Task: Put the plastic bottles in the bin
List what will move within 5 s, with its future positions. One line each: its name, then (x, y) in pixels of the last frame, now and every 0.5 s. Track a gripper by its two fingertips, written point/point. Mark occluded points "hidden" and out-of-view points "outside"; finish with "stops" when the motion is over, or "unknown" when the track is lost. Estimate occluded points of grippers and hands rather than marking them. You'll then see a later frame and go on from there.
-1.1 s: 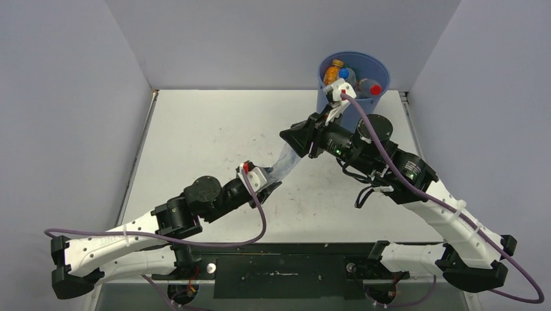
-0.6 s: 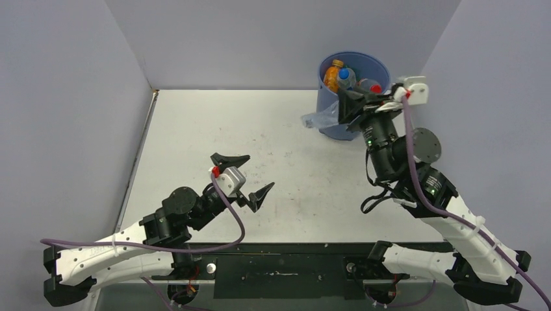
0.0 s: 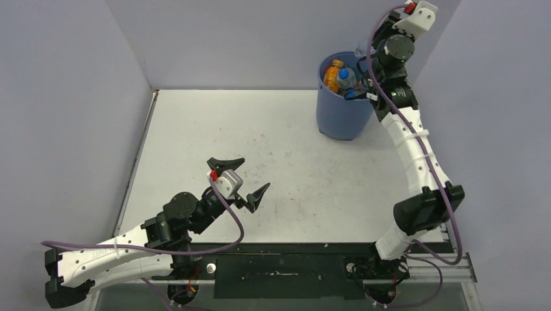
clear crushed plastic bottle: (368, 49) (365, 63) hidden (361, 73) stops
robot's left gripper: (245, 159)/(269, 182) (248, 160)/(272, 183) (250, 161)/(273, 184) (248, 160)/(272, 182) (224, 155)/(254, 169) (202, 158)/(235, 155) (209, 161)/(241, 159) (180, 155)/(205, 146) (173, 166)/(197, 158) (174, 163)/(198, 156) (180, 160)/(204, 158)
robot's right gripper: (391, 20)/(401, 25) (374, 41)/(383, 45) (359, 50)/(380, 58) (356, 35)/(379, 48) (344, 92)/(367, 90) (342, 154)/(361, 160) (355, 154)/(375, 169) (373, 159)/(396, 170) (375, 166)/(397, 178) (362, 162)/(387, 168) (362, 157)/(386, 163)

